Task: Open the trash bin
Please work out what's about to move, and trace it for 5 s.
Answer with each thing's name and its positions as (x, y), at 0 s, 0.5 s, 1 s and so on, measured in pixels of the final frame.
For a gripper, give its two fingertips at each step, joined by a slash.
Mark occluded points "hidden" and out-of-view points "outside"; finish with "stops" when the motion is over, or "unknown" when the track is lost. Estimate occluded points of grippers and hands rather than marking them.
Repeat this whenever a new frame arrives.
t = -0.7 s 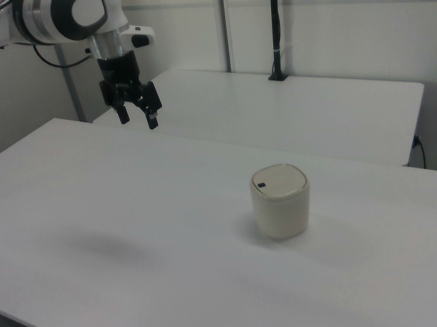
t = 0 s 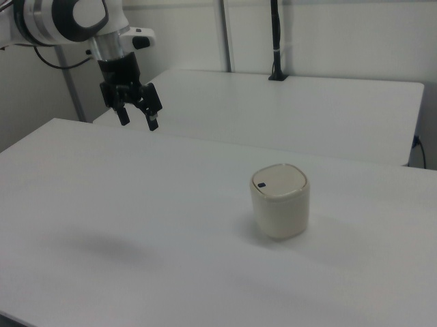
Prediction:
cream trash bin lid: (281, 180) (281, 180) (281, 180) (281, 180) (281, 180) (281, 180) (281, 180) (281, 180) (283, 177) (288, 169) (293, 161)
gripper: (155, 129)/(129, 124) (154, 129)/(129, 125) (147, 132)/(137, 131) (142, 133)/(141, 133) (188, 134)/(188, 134) (231, 147)/(231, 147) (255, 164)/(254, 164) (264, 183)/(264, 183) (265, 179)/(265, 179) (201, 136)/(200, 135) (151, 132)/(150, 132)

